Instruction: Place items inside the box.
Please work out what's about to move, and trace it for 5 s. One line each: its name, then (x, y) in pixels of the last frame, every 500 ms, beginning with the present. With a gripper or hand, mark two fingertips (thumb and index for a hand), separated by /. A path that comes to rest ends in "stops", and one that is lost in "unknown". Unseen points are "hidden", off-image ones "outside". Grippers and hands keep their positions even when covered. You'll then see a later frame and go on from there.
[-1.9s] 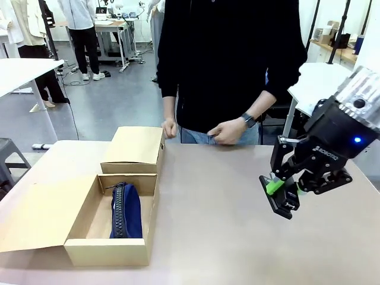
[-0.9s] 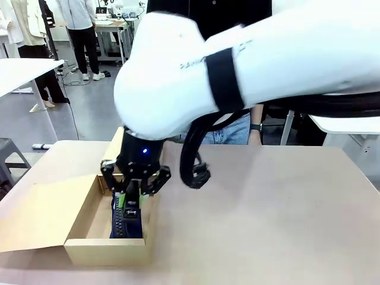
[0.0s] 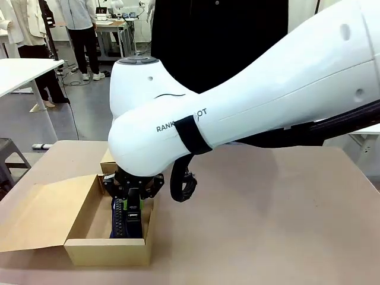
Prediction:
black stapler: (134, 217) (134, 218) (147, 220) stops
hand on the left: outside outside outside (193, 148)/(189, 156) (191, 148)/(187, 156) (189, 147)/(185, 155) (187, 147)/(183, 155) stops
robot's left gripper: outside outside outside outside outside outside outside outside outside outside (3, 137)/(4, 122)
robot's right gripper: (138, 206)/(126, 206) (147, 201)/(112, 200) (148, 198)/(114, 196) (187, 192)/(153, 185) (294, 200)/(265, 178) (352, 185)/(341, 149) (367, 189)/(358, 154) (364, 190)/(354, 155) stops

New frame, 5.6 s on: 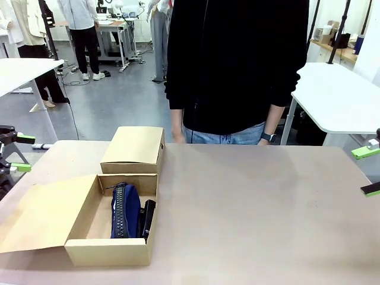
cardboard box with hinged lid: (84, 218) (84, 218) (84, 218) (84, 218) (84, 218) (83, 215) (85, 210) (91, 205) (109, 210) (114, 214) (114, 217)
robot's left gripper: (27, 168)/(31, 141) (28, 191)/(42, 162) (24, 203)/(41, 176) (13, 216)/(29, 191) (13, 220)/(30, 196) (31, 212)/(46, 188) (33, 200)/(50, 177) (33, 185)/(56, 159) (77, 203)/(98, 174) (107, 206)/(124, 179) (108, 210)/(125, 183)

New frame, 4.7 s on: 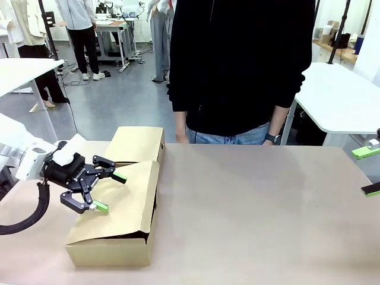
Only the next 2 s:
robot's left gripper: (108, 208)/(125, 181) (107, 214)/(123, 187) (101, 214)/(117, 188) (65, 187)/(78, 173) (34, 159)/(51, 170)

